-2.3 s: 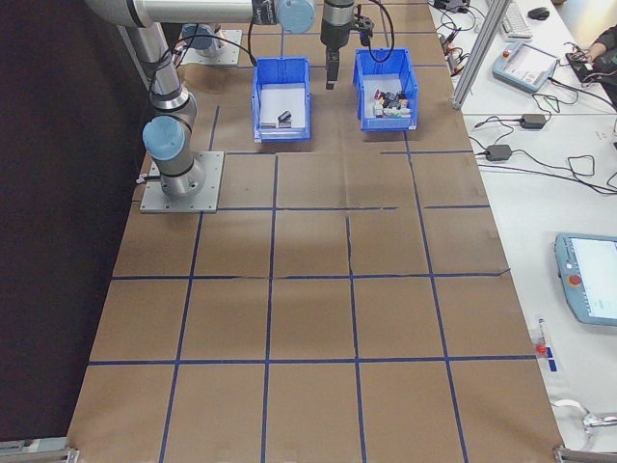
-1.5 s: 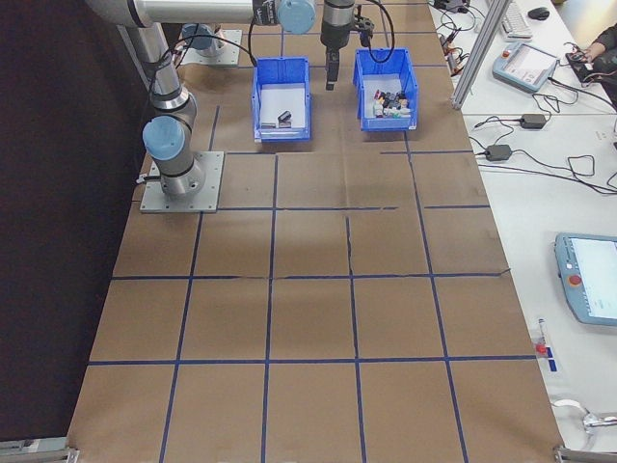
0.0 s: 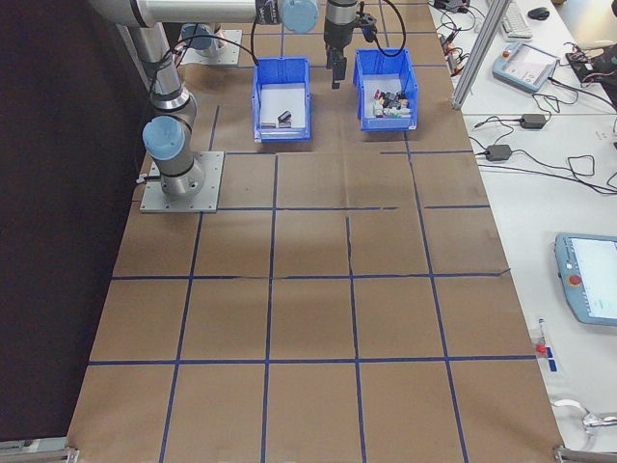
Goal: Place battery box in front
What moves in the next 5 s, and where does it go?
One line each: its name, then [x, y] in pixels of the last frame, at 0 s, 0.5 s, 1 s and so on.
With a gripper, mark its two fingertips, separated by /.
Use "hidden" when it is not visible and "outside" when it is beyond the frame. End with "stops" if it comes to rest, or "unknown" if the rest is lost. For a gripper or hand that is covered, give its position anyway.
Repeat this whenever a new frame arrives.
blue bin with colorful buttons: [386, 89] [386, 89] [386, 89] [386, 89] [386, 89] [386, 89] [386, 89] [388, 88] [393, 85] [397, 96] [400, 111]
right gripper: [335, 89]/[342, 78] [362, 77]/[351, 67] [386, 66]/[358, 56] [383, 64]/[355, 57] [379, 61]/[351, 59] [376, 63]/[349, 63] [373, 71]/[348, 71] [371, 74]/[352, 74] [371, 69]/[364, 69] [372, 79]/[367, 79] [373, 92]/[369, 92]
left gripper: outside outside outside outside outside [290, 49]/[264, 47] [280, 58]/[254, 56] [271, 63]/[246, 64] [265, 64]/[243, 70] [267, 66]/[249, 72] [271, 69]/[259, 72]

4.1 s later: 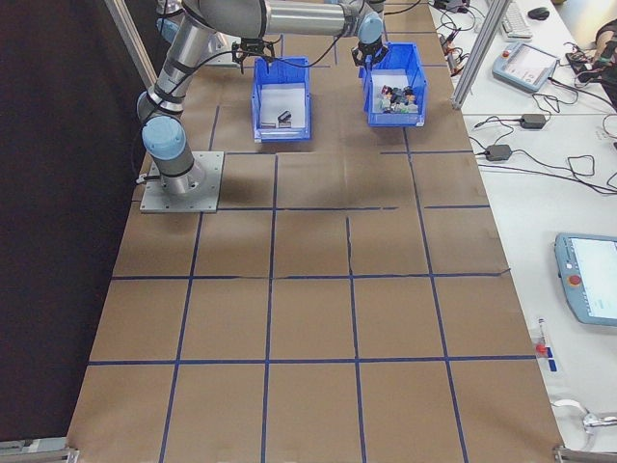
blue bin with dark batteries: [281, 98] [286, 96] [291, 94] [296, 92] [327, 79] [358, 66] [389, 53] [387, 81] [384, 89] [381, 93] [380, 95]
blue bin with colorful buttons: [394, 84] [398, 99] [401, 115] [404, 130] [385, 140] [367, 151] [348, 161] [345, 163] [332, 159] [319, 154] [307, 145]
right gripper: [371, 68]/[366, 68] [372, 82]/[368, 82] [374, 95]/[369, 95] [375, 108]/[370, 108] [355, 119]/[351, 119] [335, 130]/[331, 130] [315, 141]/[311, 141] [312, 143]/[308, 143] [300, 139]/[296, 139] [287, 134]/[283, 134] [277, 125]/[273, 125]
left gripper: [264, 64]/[242, 71] [268, 67]/[252, 72] [272, 70]/[261, 72] [276, 73]/[271, 72] [304, 61]/[300, 60] [333, 49]/[329, 48] [363, 36]/[359, 36] [363, 66]/[358, 66] [366, 60]/[354, 60] [369, 48]/[350, 48] [371, 41]/[347, 41]

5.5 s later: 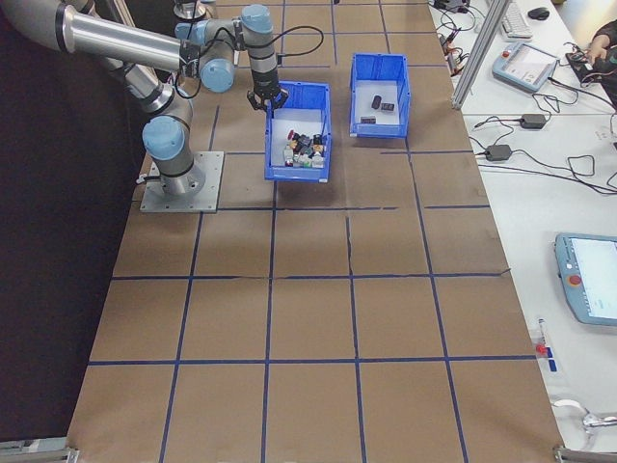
blue bin with colorful buttons: [298, 131] [298, 118] [298, 106] stops
right gripper: [270, 112]/[266, 112] [269, 101]/[266, 101] [269, 91]/[265, 91] [270, 91]/[266, 91] [271, 88]/[267, 88] [284, 84]/[271, 84] [299, 80]/[276, 80] [316, 80]/[290, 77] [330, 87]/[309, 77] [327, 90]/[315, 79] [325, 93]/[321, 81]

